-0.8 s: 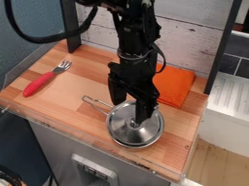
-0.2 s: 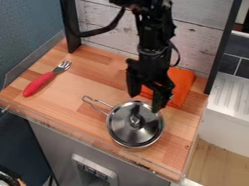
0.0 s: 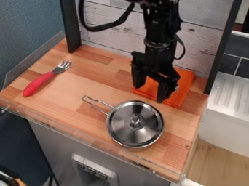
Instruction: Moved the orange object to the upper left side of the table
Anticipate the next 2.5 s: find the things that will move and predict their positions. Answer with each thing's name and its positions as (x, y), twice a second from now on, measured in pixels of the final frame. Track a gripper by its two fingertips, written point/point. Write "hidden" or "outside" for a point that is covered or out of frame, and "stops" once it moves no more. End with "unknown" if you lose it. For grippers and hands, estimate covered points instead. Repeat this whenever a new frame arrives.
folded orange cloth: (165, 85) (165, 85) (157, 83) (137, 80) (118, 77) (102, 75)
black robot gripper: (138, 88)/(160, 103) (142, 87)/(165, 99) (136, 85)/(160, 95) (117, 83)/(140, 92) (98, 80)/(120, 89) (82, 78)/(103, 87)

